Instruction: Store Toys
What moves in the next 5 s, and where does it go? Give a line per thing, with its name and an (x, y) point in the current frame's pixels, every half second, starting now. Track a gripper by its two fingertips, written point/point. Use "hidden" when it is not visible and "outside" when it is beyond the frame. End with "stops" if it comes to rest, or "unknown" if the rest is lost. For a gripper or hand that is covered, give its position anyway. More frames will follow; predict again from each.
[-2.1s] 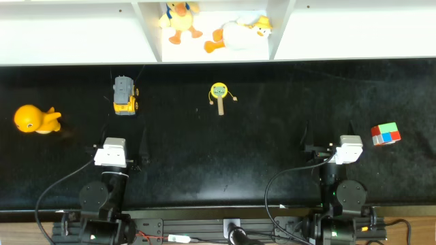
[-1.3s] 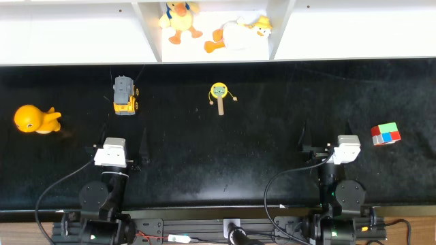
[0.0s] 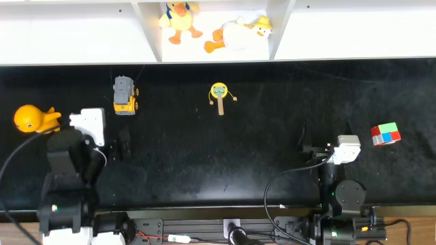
orange dinosaur toy: (35, 120) (35, 120) (35, 120) (35, 120) (35, 120) (37, 120) (39, 120) (34, 96) (30, 56) (34, 45) (34, 43)
robot's left gripper: (89, 129)/(126, 127) (87, 119)/(124, 117) (30, 126)/(70, 116) outside/(39, 131) (5, 124)/(44, 120) (7, 122)/(43, 118) (23, 119)/(25, 119) (25, 94)/(28, 93) (16, 47)/(18, 47) (21, 43)/(23, 43) (25, 41)/(27, 41)

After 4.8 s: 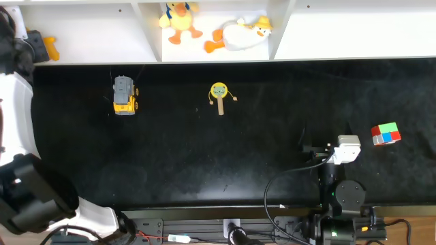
yellow and grey toy truck: (125, 96) (125, 96) (125, 96) (125, 96) (125, 96) (125, 96) (125, 96) (125, 95) (121, 79) (116, 59) (116, 45)
robot's left gripper: (24, 43)/(26, 42) (25, 38)/(27, 38) (15, 39)/(46, 34) (14, 44)/(53, 38) (18, 64)/(58, 56) (73, 104)/(108, 98) (109, 102)/(140, 98) (116, 101)/(133, 98) (112, 97)/(130, 95) (102, 71)/(121, 69) (105, 46)/(124, 44)

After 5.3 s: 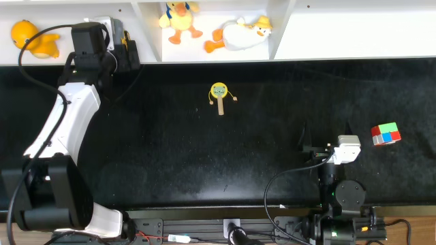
robot's left gripper: (100, 51)/(133, 47) (92, 108)/(127, 103) (101, 115)/(139, 120) (103, 124)/(140, 128) (110, 124)/(146, 129) stops
robot's right gripper: (308, 121)/(347, 122) (308, 122)/(347, 122) (308, 121)/(347, 122) (308, 121)/(347, 122) (308, 121)/(347, 122) (308, 121)/(347, 122) (308, 121)/(347, 122) (303, 125)/(339, 126) (269, 117)/(305, 115) (222, 109)/(255, 108) (213, 114)/(242, 114)

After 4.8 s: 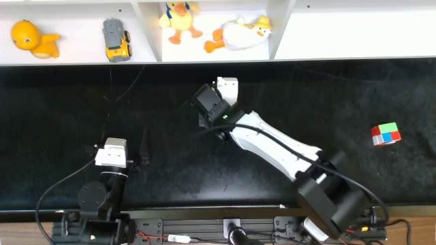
yellow rattle drum: hidden (220, 95) (220, 95) (231, 96) (286, 99) hidden hidden hidden (301, 27) hidden (301, 28)
robot's right gripper: (211, 111)/(242, 111) (216, 114)/(236, 114) (219, 112)/(230, 112) (226, 115)/(229, 115) (292, 125)/(295, 126) (312, 104)/(316, 104) (309, 57)/(312, 56) (305, 44)/(308, 43) (298, 46)/(304, 45) (289, 61)/(323, 57) (297, 140)/(334, 139)

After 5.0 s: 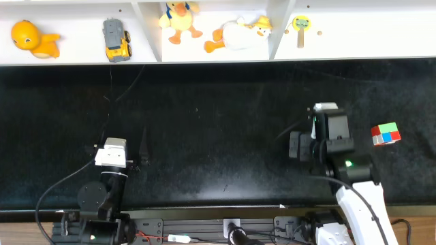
multicoloured puzzle cube: (386, 134) (386, 134) (386, 134) hidden (386, 134) (386, 134) (385, 131) (385, 116) (384, 102) (384, 77) (378, 51)
robot's right gripper: (297, 140)/(334, 139) (294, 158)/(327, 157) (284, 142)/(317, 141) (345, 136)/(385, 140) (361, 149)/(398, 149) (377, 144)/(413, 144) (378, 141)/(412, 140) (383, 135)/(403, 136) (372, 121)/(389, 121) (387, 74)/(407, 74) (377, 48)/(395, 48)

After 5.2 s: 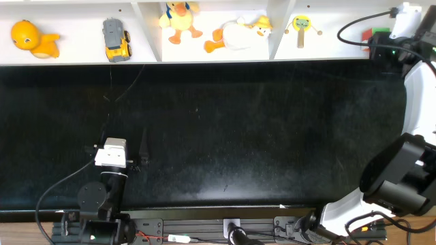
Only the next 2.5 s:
robot's right gripper: (372, 42)/(390, 42) (367, 43)/(387, 42) (361, 51)/(397, 50) (314, 93)/(352, 92) (300, 122)/(337, 120) (303, 122)/(342, 121)

